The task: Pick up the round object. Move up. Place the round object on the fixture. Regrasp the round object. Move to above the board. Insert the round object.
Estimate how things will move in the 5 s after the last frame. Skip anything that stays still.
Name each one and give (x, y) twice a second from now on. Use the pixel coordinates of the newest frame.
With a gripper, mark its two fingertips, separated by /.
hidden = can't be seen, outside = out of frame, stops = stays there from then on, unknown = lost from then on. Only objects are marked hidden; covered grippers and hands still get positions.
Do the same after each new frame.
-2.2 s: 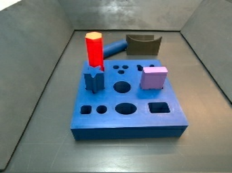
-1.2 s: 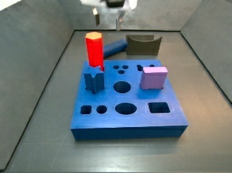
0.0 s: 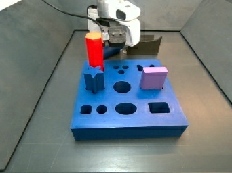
blue cylinder: (111, 49) (111, 51) (111, 50) (110, 46) (111, 36) (110, 24) (111, 11) (114, 0) (129, 0) (144, 0) (153, 0)
gripper: (122, 59)/(105, 53) (116, 57)/(109, 54) (116, 57)/(109, 54) (116, 53)/(109, 50) (116, 42)/(108, 40) (117, 32)/(109, 29) (117, 17)/(108, 15) (123, 6)/(112, 5) (136, 2)/(123, 2) outside/(136, 1) (158, 3)/(145, 4)

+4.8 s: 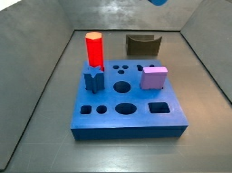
blue cylinder: (154, 0) (152, 0) (147, 5) (147, 17) (146, 29) (146, 33) stops
gripper: outside/(143, 0) (156, 6)/(144, 7) (154, 5)/(142, 5) (152, 16)/(141, 16) (150, 36)/(140, 36) (150, 40)/(140, 40) (158, 36)/(136, 35) (162, 17)/(138, 17) (169, 4)/(142, 3) outside outside

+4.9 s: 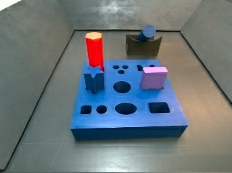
blue cylinder: (146, 34) (146, 34) (146, 34) (146, 34) (146, 34) (146, 34) (146, 34) (144, 31) (141, 26) (136, 8) (130, 0)
gripper: outside outside outside outside outside outside (160, 20)/(136, 19) (158, 36)/(135, 35) (147, 28)/(137, 27) (142, 8)/(131, 8) outside

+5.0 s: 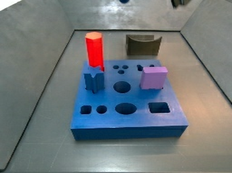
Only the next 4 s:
blue cylinder: (130, 0) hidden hidden (118, 0) (117, 0) (120, 4) (135, 23) (130, 39) (125, 55)
gripper: outside outside outside outside outside outside outside (137, 36)/(118, 35) (136, 46)/(117, 46)

